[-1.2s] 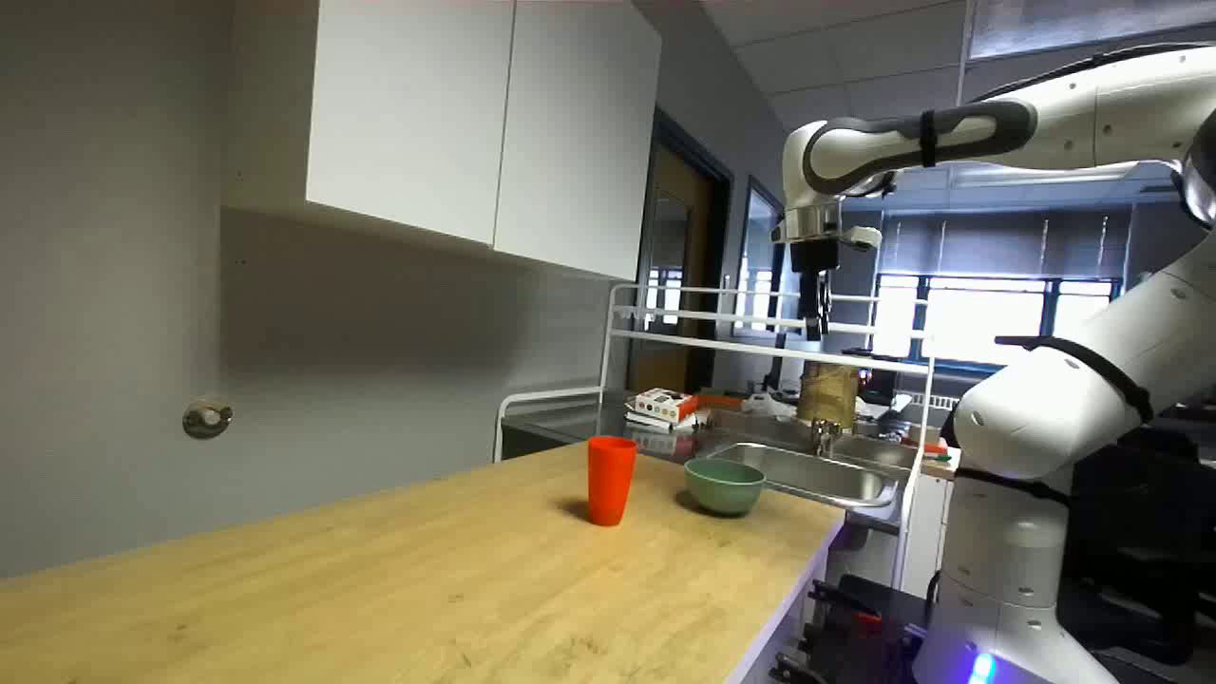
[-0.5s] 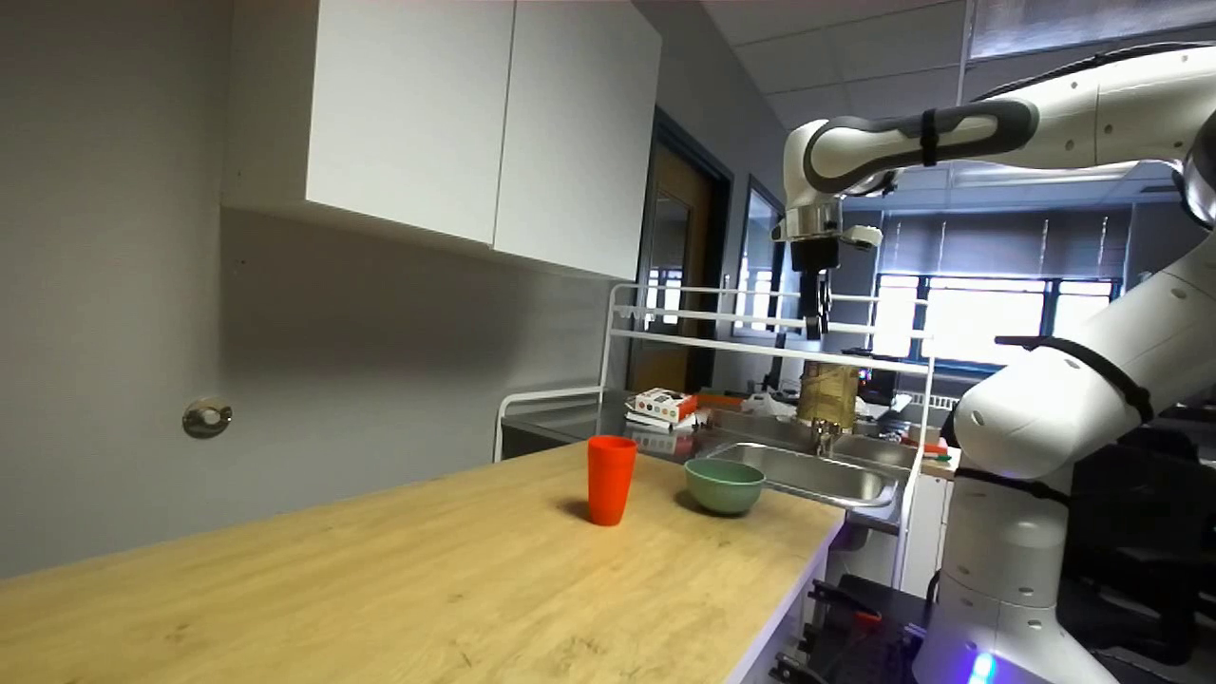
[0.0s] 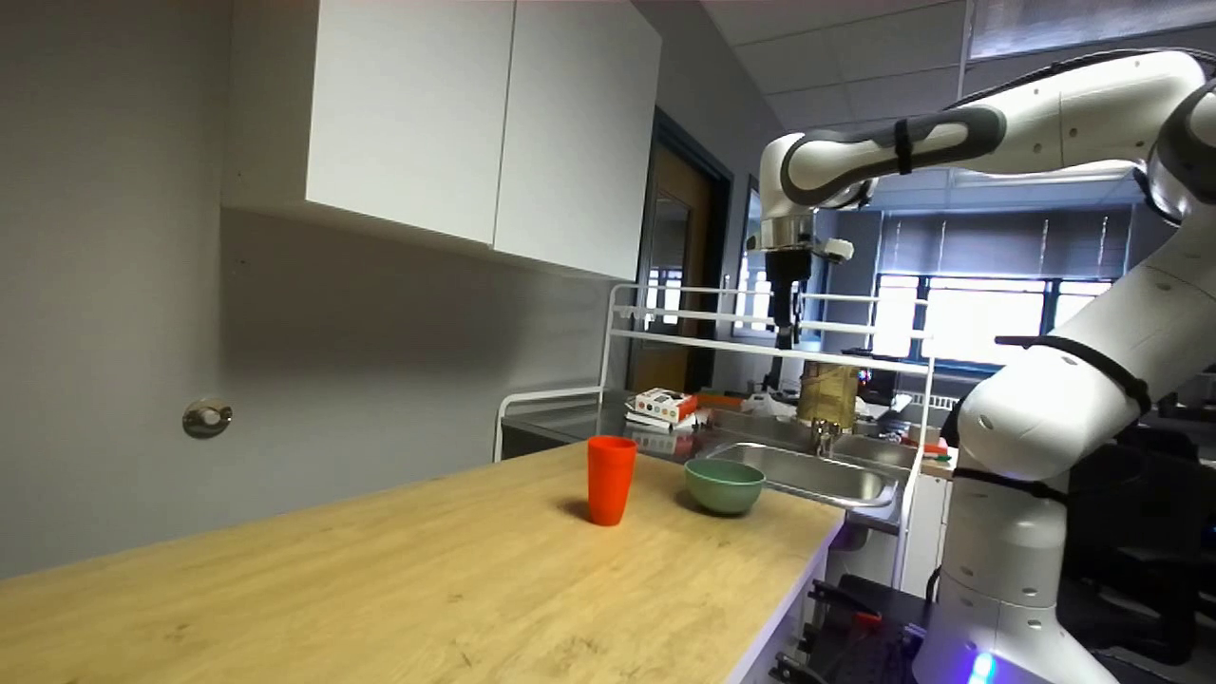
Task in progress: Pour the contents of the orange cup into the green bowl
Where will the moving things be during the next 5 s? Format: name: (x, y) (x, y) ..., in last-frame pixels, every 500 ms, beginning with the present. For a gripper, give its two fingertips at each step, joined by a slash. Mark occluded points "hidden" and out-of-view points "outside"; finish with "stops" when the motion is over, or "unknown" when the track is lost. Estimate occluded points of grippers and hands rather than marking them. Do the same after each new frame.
orange cup: (610, 479) (610, 479) (610, 479) (610, 479) (610, 479) (610, 479) (610, 479) (610, 479) (601, 471) (589, 462) (597, 437)
gripper: (792, 343)/(785, 349) (694, 374)/(683, 374) (630, 386)/(616, 384) (600, 406)/(583, 405) (607, 419)/(584, 414) (618, 428)/(591, 419) (619, 446)/(590, 439) (607, 455)/(584, 452) (593, 455)/(588, 455) (583, 438)/(582, 438) (588, 394)/(586, 394)

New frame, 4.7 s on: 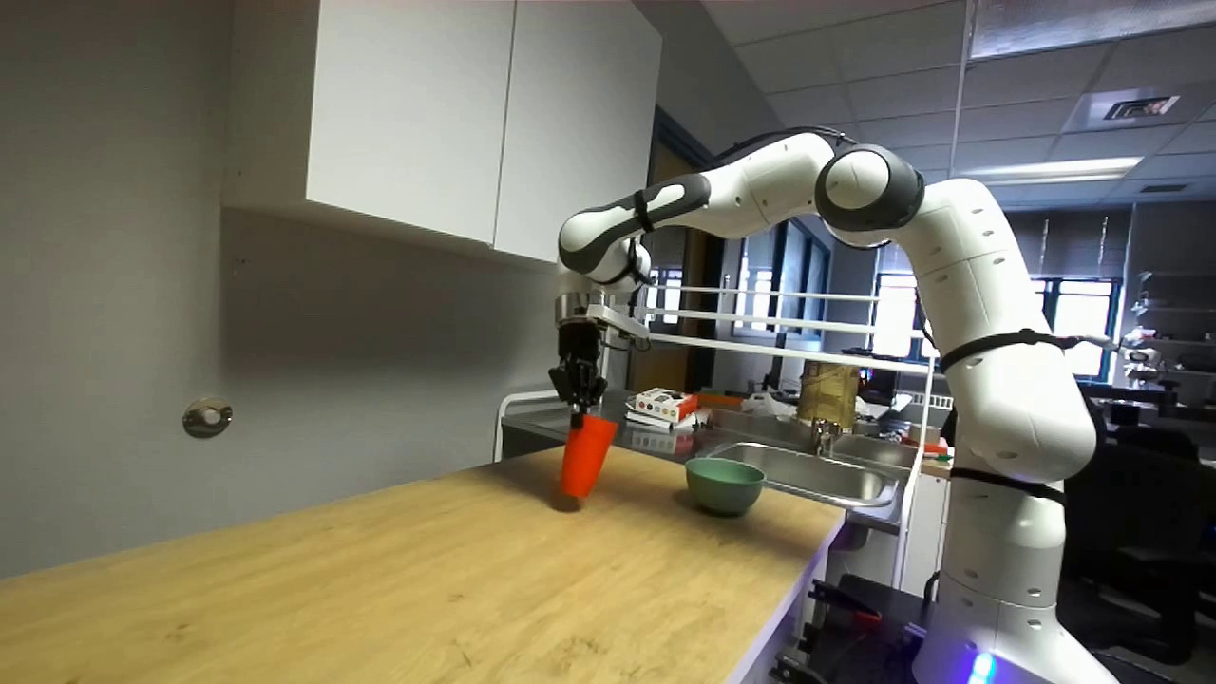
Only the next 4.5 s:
orange cup: (587, 454) (601, 428) (624, 419) (657, 433) (681, 440) (674, 423) (672, 412) (670, 422) (670, 430) (675, 418)
gripper: (581, 426)/(579, 426) (598, 387)/(596, 386) (626, 393)/(625, 392) (678, 414)/(677, 413) (699, 427)/(698, 426) (696, 412)/(696, 411) (696, 402)/(697, 401) (691, 420)/(692, 419) (694, 429)/(695, 427) (699, 420)/(700, 419)

